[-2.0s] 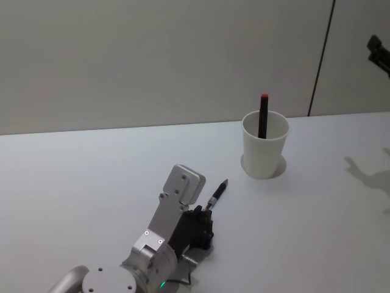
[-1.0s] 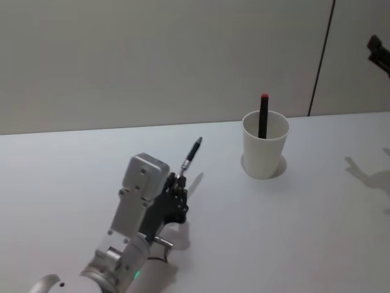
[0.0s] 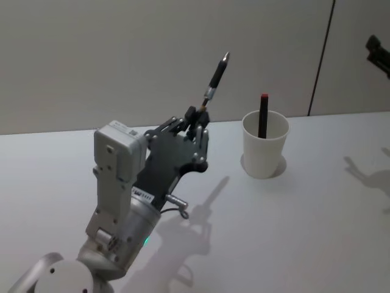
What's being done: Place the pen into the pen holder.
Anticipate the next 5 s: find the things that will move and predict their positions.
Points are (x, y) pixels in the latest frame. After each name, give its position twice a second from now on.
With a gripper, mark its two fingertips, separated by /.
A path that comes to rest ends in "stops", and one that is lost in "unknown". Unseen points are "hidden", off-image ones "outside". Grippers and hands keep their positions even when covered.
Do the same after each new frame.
black pen with silver tip: (209, 95) (243, 74) (255, 66) (259, 63) stops
robot's left gripper: (197, 111)/(205, 115) (229, 93)/(237, 97) (240, 86)/(248, 90) (243, 83)/(252, 87) stops
robot's right gripper: (371, 38)/outside (345, 43)/(384, 33) (309, 40)/(341, 32) (295, 42)/(322, 35) (321, 47)/(341, 45) (317, 35)/(324, 41) (287, 30)/(291, 41) (265, 34)/(270, 43) (250, 36)/(259, 43) stops

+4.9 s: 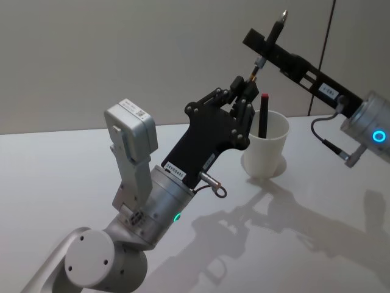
black pen with silver tip: (261, 62) (261, 62) (261, 62) (261, 62) (261, 62) (261, 62) (261, 62) (261, 62) (260, 63) (265, 61) (289, 51)
robot's left gripper: (245, 82)/(253, 86) (245, 82)/(253, 86) (245, 82)/(253, 86) (245, 82)/(253, 86) (245, 82)/(253, 86) (245, 82)/(253, 86) (245, 82)/(253, 86) (245, 82)/(253, 86) (245, 82)/(253, 86) (236, 75)/(266, 89) (227, 72)/(275, 95)
robot's right gripper: (248, 35)/(257, 41) (249, 35)/(255, 39) (253, 37)/(255, 39) (254, 38)/(255, 39) (254, 38)/(256, 39) (254, 38)/(255, 39) (254, 38)/(256, 39) (254, 38)/(255, 39) (254, 38)/(256, 39) (254, 38)/(255, 39) (273, 22)/(275, 22)

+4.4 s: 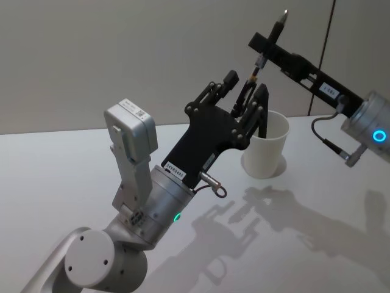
black pen with silver tip: (260, 63) (285, 53) (309, 44) (333, 34) (317, 61) (302, 63) (287, 71) (274, 105) (271, 127) (273, 134) (275, 142)
robot's left gripper: (238, 76)/(264, 88) (228, 72)/(274, 95) stops
robot's right gripper: (254, 38)/(256, 39) (266, 27)/(267, 28) (306, 1)/(308, 1) (328, 9)/(332, 7) (306, 51)/(310, 48) (291, 41)/(296, 38) (274, 50)/(279, 48) (260, 78)/(264, 75) (248, 90)/(262, 81) (241, 98)/(267, 80) (255, 76)/(285, 56)

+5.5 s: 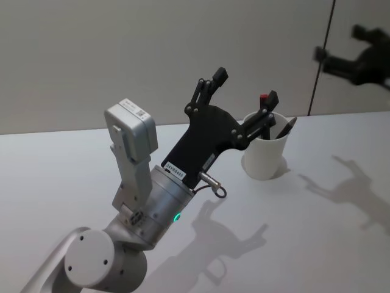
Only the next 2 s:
robot's left gripper: (227, 72)/(275, 96) (203, 89)/(246, 111) (165, 102)/(205, 122) (162, 103)/(201, 123) (162, 103)/(201, 123)
robot's right gripper: (321, 50)/(359, 27) (336, 55)/(377, 33) (317, 94)/(358, 76) (303, 128)/(344, 114) (300, 136)/(341, 123)

